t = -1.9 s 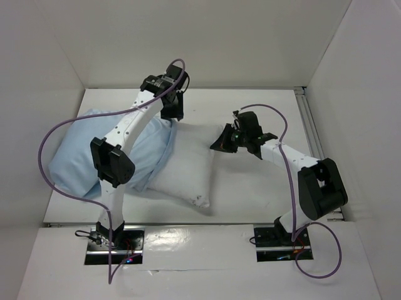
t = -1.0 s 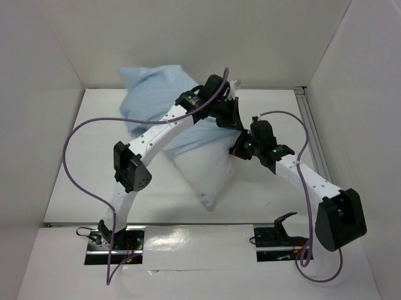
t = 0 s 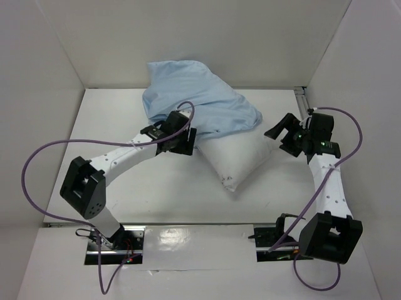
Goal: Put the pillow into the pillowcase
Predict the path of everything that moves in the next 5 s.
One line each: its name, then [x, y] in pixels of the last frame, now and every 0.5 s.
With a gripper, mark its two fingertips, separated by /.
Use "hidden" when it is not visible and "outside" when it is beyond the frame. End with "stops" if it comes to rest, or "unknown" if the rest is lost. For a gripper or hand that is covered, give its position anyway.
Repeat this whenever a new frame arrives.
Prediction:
white pillow: [210, 124] [210, 124] [208, 123] [199, 120] [184, 119] [173, 122] [177, 126] [181, 131] [184, 133] [184, 133] [176, 125]
light blue pillowcase: [196, 102] [196, 102] [196, 102] [187, 106] [165, 115] [148, 119] [151, 121] [153, 123] [154, 123] [153, 122] [152, 113]
robot's left gripper: [177, 147]/[192, 150] [188, 145]/[197, 147] [193, 141]/[194, 141] [208, 139]/[208, 139] [223, 144]/[223, 144] [224, 104]/[224, 104] [222, 108]/[222, 108] [191, 86]/[209, 89] [195, 115]/[209, 119] [190, 118]/[199, 121] [216, 118]/[216, 118]
robot's right gripper: [266, 133]/[280, 146] [261, 142]/[276, 154] [230, 157]/[245, 164] [239, 134]/[239, 134] [228, 141]/[228, 141] [229, 114]/[229, 114] [230, 152]/[230, 152] [245, 119]/[252, 130] [252, 120]/[264, 131] [246, 132]/[259, 142] [225, 142]/[225, 142]

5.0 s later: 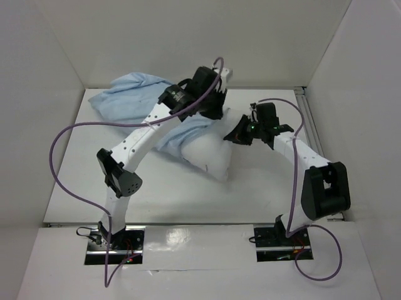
white pillow: [175, 125] [171, 122] [170, 122] [170, 122] [170, 121] [166, 106] [160, 102] [149, 130] [139, 159] [154, 146] [159, 145]
light blue pillowcase: [152, 112] [153, 112] [154, 111] [154, 111] [155, 111] [156, 101] [154, 100] [143, 130] [132, 159] [143, 146] [147, 145]
robot's left gripper: [222, 115]/[222, 115] [247, 116]/[247, 116] [167, 147]/[186, 149] [156, 150]/[169, 149] [181, 151]/[181, 151] [199, 119]/[199, 119] [235, 112]/[235, 112] [227, 104]/[227, 104] [221, 100]/[221, 100] [201, 99]/[219, 101] [208, 132]/[223, 134]
robot's right gripper: [225, 139]/[225, 139] [217, 142]/[217, 142] [218, 138]/[218, 138] [218, 137]/[218, 137] [217, 136]/[217, 136] [217, 119]/[217, 119] [211, 126]/[211, 127] [211, 124]/[211, 125] [218, 156]/[218, 157] [241, 131]/[248, 139] [239, 137]/[251, 145]

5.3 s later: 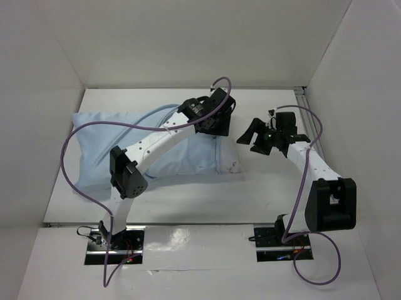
white pillow: [159, 148] [159, 148] [154, 147] [144, 162] [143, 170] [152, 167] [161, 164] [172, 159] [186, 152] [200, 145] [202, 137]
light blue pillowcase: [147, 148] [147, 148] [150, 147] [142, 162] [141, 170] [151, 167] [160, 164] [172, 159] [186, 152] [200, 145] [202, 137]
robot's left gripper: [211, 131]/[225, 133] [221, 134]/[221, 134] [249, 123]/[249, 123] [245, 123]/[248, 122] [186, 104]/[203, 101] [128, 150]/[148, 144] [122, 151]/[140, 145] [149, 138]/[160, 135] [111, 123]/[127, 113] [120, 156]/[135, 145] [136, 140]/[137, 139]
robot's right gripper: [238, 141]/[250, 149] [233, 141]/[241, 147] [204, 134]/[204, 134] [199, 145]/[199, 145] [218, 130]/[228, 138] [206, 116]/[221, 118] [199, 124]/[199, 124] [245, 117]/[245, 117] [268, 99]/[273, 103] [264, 116]/[278, 125] [238, 116]/[250, 122]

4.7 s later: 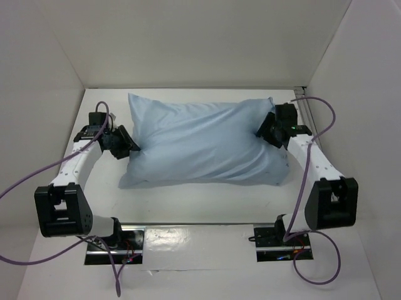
white pillow: [206, 142] [200, 133] [194, 124] [192, 120] [192, 118] [192, 117] [192, 116] [191, 108] [189, 109] [190, 130] [190, 135]
light blue pillowcase: [206, 142] [200, 133] [194, 124] [192, 120] [192, 118] [192, 117] [192, 116] [191, 108] [189, 109] [190, 130] [190, 135]
robot's left gripper: [133, 154]/[139, 149] [117, 135]/[131, 123] [116, 172]/[129, 158] [124, 156]/[124, 156] [123, 147]/[123, 147] [105, 159]/[116, 145] [116, 147]/[124, 139] [117, 133]/[117, 133] [87, 87]/[87, 87] [95, 95]/[95, 95] [114, 102]/[123, 94]
robot's right gripper: [257, 135]/[268, 141] [236, 112]/[251, 119] [250, 153]/[265, 163] [249, 160]/[265, 167] [254, 157]/[254, 157] [255, 151]/[255, 151] [257, 149]/[257, 149] [260, 145]/[260, 145] [292, 92]/[292, 92] [270, 98]/[271, 98] [260, 111]/[274, 117]

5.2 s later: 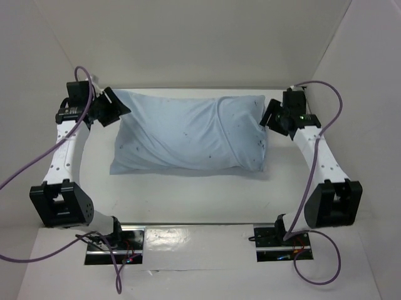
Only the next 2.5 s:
white pillow: [190, 133] [190, 133] [197, 131] [207, 135] [207, 137] [191, 132]
light blue pillowcase: [190, 133] [190, 133] [198, 131] [207, 135] [207, 137] [191, 132]
robot's left gripper: [119, 117]/[129, 110] [120, 122]/[131, 115] [126, 120]/[137, 113] [137, 118]/[149, 113] [155, 132]/[168, 128] [137, 128]/[152, 122]
robot's right gripper: [261, 123]/[274, 128] [259, 147]/[263, 149] [282, 136]/[282, 136] [302, 141]/[303, 142] [268, 126]/[282, 134] [227, 127]/[244, 133]

